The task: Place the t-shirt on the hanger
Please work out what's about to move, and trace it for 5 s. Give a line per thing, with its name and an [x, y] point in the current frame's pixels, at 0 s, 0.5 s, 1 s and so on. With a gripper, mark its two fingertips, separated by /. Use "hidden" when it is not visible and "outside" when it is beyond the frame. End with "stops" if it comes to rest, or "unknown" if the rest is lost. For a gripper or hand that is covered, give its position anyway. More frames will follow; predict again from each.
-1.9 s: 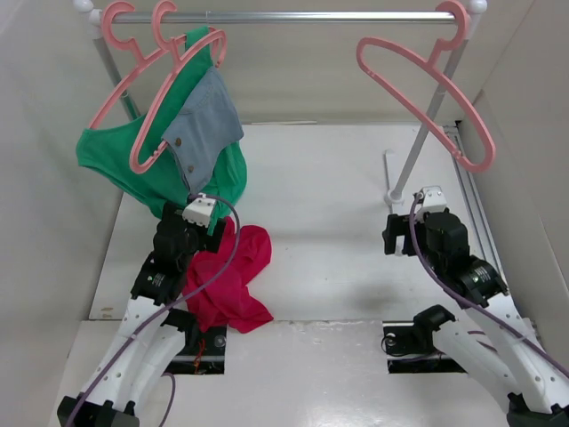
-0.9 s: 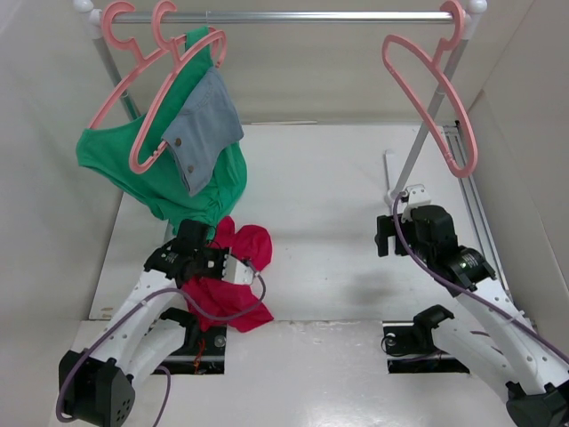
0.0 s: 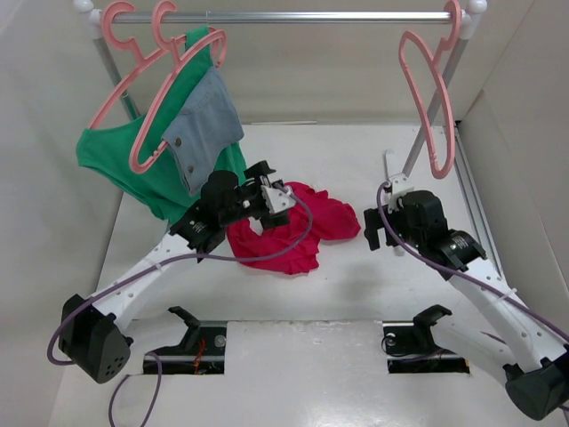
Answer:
red t-shirt: [289, 228] [291, 226] [292, 225] [293, 215] [297, 233] [296, 259] stops
pink plastic hanger: [430, 93] [429, 93] [428, 93] [423, 90] [431, 95] [429, 87] [432, 92] [429, 84] [432, 80] [436, 79] [421, 87]
robot's left gripper: [276, 171]/[289, 206] [260, 237]/[261, 270] [270, 252]/[270, 254] [256, 215]/[257, 218] [236, 196]/[237, 199] [233, 249]/[223, 285] [265, 222]/[271, 252] [270, 201]/[283, 221] [281, 205]/[293, 227] stops
robot's right gripper: [365, 232]/[394, 221] [336, 235]/[361, 223] [342, 228]/[342, 228] [361, 216]/[361, 216] [387, 216]/[387, 216] [375, 262]/[399, 257] [364, 268]/[386, 260] [333, 202]/[353, 177] [429, 98]/[476, 79] [437, 99]/[455, 92] [420, 104]/[436, 95]

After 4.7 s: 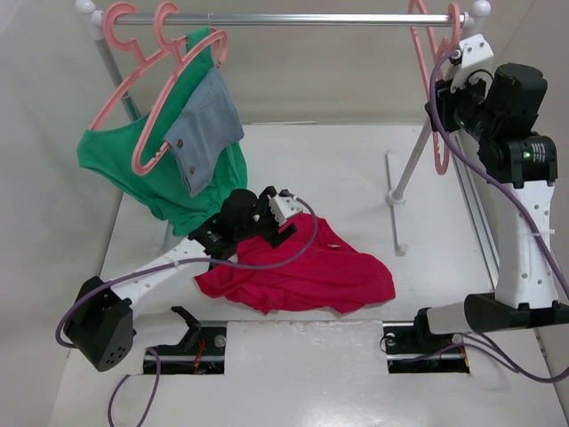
red t-shirt: [295, 263] [295, 263] [295, 263] [295, 263] [295, 263] [295, 263] [295, 263] [295, 260] [294, 259] [294, 258] [291, 252]
pink plastic hanger: [437, 78] [412, 92] [390, 110] [384, 158] [388, 159] [388, 160] [388, 178] [381, 215] [368, 239] [357, 239] [351, 232]
robot's left gripper: [282, 206]/[294, 229] [285, 207]/[296, 228] [302, 219]/[315, 241] [316, 211]/[329, 226] [310, 217]/[321, 228] [312, 223]/[316, 227] [310, 217]/[311, 219] [302, 198]/[304, 199] [303, 200]/[305, 201] [304, 199]/[306, 201] [314, 183]/[316, 184]
robot's right gripper: [428, 104]/[445, 97] [408, 105]/[422, 94] [379, 125]/[388, 111] [376, 176]/[383, 163] [380, 175]/[387, 163] [381, 176]/[388, 164] [380, 189]/[387, 178] [377, 229]/[384, 221] [365, 249]/[370, 240] [351, 253]/[355, 246] [347, 242]/[350, 234]

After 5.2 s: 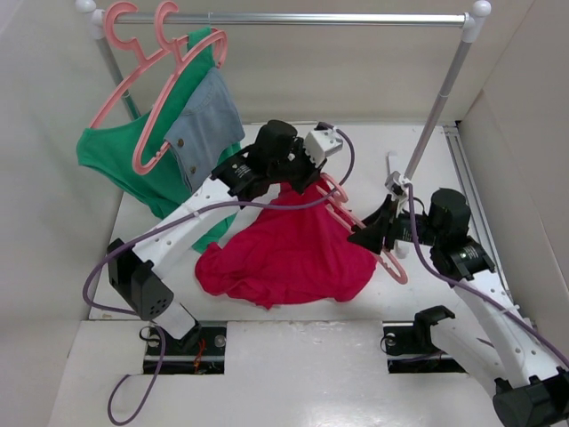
red t-shirt: [289, 247] [280, 233] [276, 228] [276, 231] [277, 231] [278, 230] [275, 231] [275, 232] [274, 235] stops
pink plastic hanger: [349, 225] [344, 213] [340, 209] [340, 209] [340, 209] [340, 210] [335, 212] [333, 211] [326, 219] [320, 229] [320, 230]
robot's left gripper: [321, 175]/[322, 177] [327, 183]/[328, 185] [315, 176]/[314, 203] [303, 157]/[300, 192] [307, 173]/[298, 210] [317, 170]/[309, 204] [315, 169]/[307, 202] [305, 199]/[304, 203] [296, 204]/[294, 208] [292, 209]/[290, 213] [291, 211]/[290, 215]
robot's right gripper: [347, 237]/[350, 228] [348, 227]/[351, 217] [347, 225]/[350, 214] [347, 225]/[350, 215] [345, 225]/[348, 216] [345, 227]/[349, 219] [341, 221]/[342, 218] [340, 220]/[342, 217] [335, 219]/[340, 198] [332, 213]/[345, 202] [324, 232]/[338, 225]

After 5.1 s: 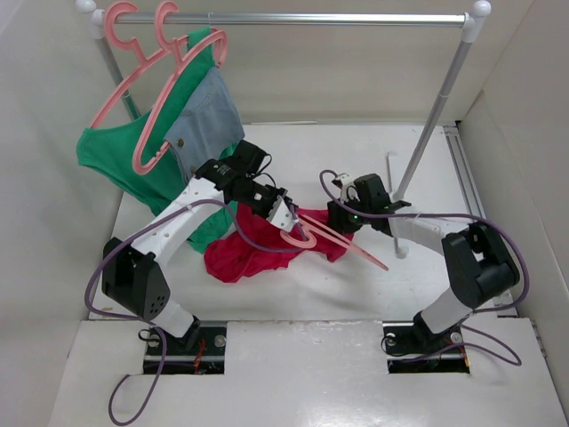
red t-shirt: [275, 238] [287, 234] [297, 234] [301, 235] [305, 237] [310, 237] [316, 235] [327, 228] [341, 218] [378, 154] [396, 119]
pink plastic hanger: [320, 230] [318, 206] [325, 200] [334, 207] [339, 212] [343, 212] [350, 207] [361, 191] [370, 174] [418, 100] [434, 65]
robot's left gripper: [292, 211]/[290, 214] [280, 193]/[279, 197] [274, 190]/[274, 194] [286, 199]/[286, 202] [299, 202]/[299, 205] [299, 205]/[299, 208] [298, 201]/[298, 205] [288, 158]/[293, 192] [299, 125]/[309, 163] [297, 142]/[306, 179] [289, 162]/[299, 198]
robot's right gripper: [324, 232]/[334, 227] [367, 222]/[367, 222] [388, 212]/[388, 212] [357, 203]/[357, 203] [350, 205]/[361, 190] [334, 217]/[341, 202] [336, 215]/[336, 213] [359, 205]/[360, 204] [369, 189]/[370, 188] [428, 101]/[431, 99] [435, 74]/[438, 73]

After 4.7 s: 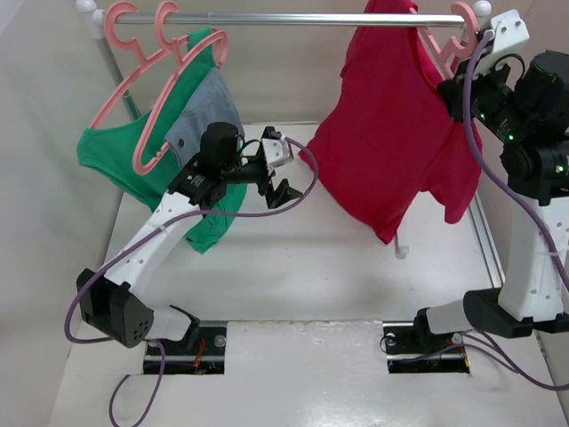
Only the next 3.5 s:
red t-shirt: [394, 123] [398, 116] [403, 121] [411, 139] [415, 142] stops
pink plastic hanger: [437, 67] [432, 63] [429, 67] [431, 84] [433, 89] stops
robot's left gripper: [293, 157]/[303, 193] [289, 163]/[299, 200] [287, 167]/[298, 203] [284, 173]/[295, 208] [248, 212]/[268, 239] [229, 220]/[255, 242] [228, 220]/[254, 240] [225, 217]/[252, 237]
robot's right gripper: [442, 81]/[445, 80] [433, 69]/[436, 69] [425, 73]/[427, 72] [436, 91]/[484, 75] [378, 166]/[407, 135] [344, 242]/[367, 226] [351, 235]/[378, 228] [351, 235]/[378, 228]

